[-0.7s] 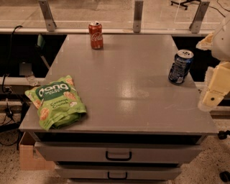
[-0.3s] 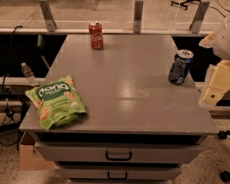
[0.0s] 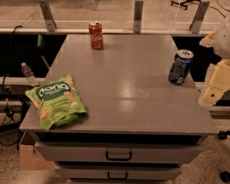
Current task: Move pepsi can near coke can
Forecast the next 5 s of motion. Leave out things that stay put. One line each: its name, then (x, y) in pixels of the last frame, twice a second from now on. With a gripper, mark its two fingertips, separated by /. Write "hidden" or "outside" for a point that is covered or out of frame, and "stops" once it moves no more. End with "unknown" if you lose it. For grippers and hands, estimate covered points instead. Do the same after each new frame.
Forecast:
blue Pepsi can: (181, 67) (181, 67) (181, 67) (181, 67) (179, 67) (176, 67) (174, 63) (171, 60) (153, 57) (131, 49) (120, 40)
robot gripper: (204, 103)/(202, 43) (209, 93)/(214, 41) (203, 86)/(212, 44) (192, 81)/(202, 49) (182, 78)/(192, 53) (172, 74)/(180, 58) (168, 69)/(175, 56) (165, 67)/(172, 54) (147, 63)/(154, 51) (125, 55)/(132, 43) (114, 45)/(121, 34)

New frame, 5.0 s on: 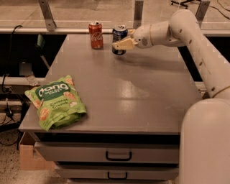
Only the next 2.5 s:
blue Pepsi can: (120, 40) (117, 38) (114, 39) (112, 41) (110, 42) (110, 42)
robot gripper: (114, 45)/(121, 34) (112, 43)/(118, 33) (109, 45)/(115, 35) (107, 50)/(113, 39) (103, 55)/(112, 38) (108, 55)/(118, 37)

